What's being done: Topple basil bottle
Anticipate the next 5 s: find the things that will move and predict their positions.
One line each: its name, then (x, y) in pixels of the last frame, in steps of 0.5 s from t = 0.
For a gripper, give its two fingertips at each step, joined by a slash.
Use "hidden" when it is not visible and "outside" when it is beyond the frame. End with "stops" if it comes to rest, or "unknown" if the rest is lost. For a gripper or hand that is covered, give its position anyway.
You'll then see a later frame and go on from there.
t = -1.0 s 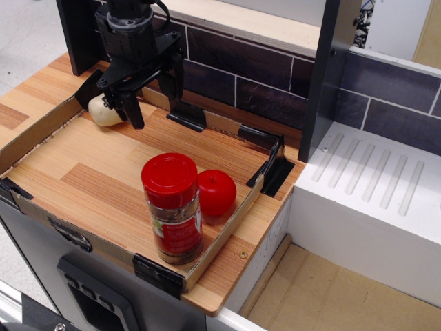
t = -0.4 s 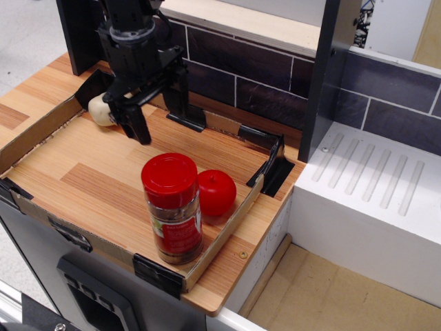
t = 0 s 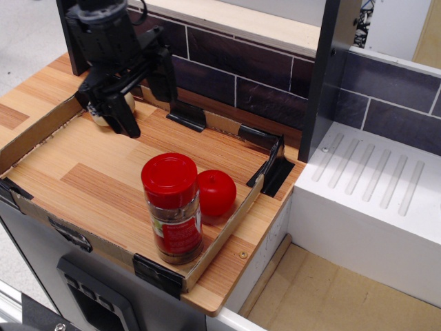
red-capped spice bottle: (174, 210) (174, 210) (174, 210) (175, 210) (176, 211) (173, 212) (155, 212) (141, 195) (124, 191) (114, 191) (103, 191)
black robot gripper: (134, 136)/(167, 101) (130, 152)/(163, 113) (126, 169)/(159, 126) (134, 186)/(167, 141) (150, 204)/(183, 159) (158, 217)/(191, 172) (130, 210)/(165, 169) (100, 192)/(137, 152) (76, 188)/(114, 151) (65, 181)/(104, 147) (53, 174)/(94, 143)

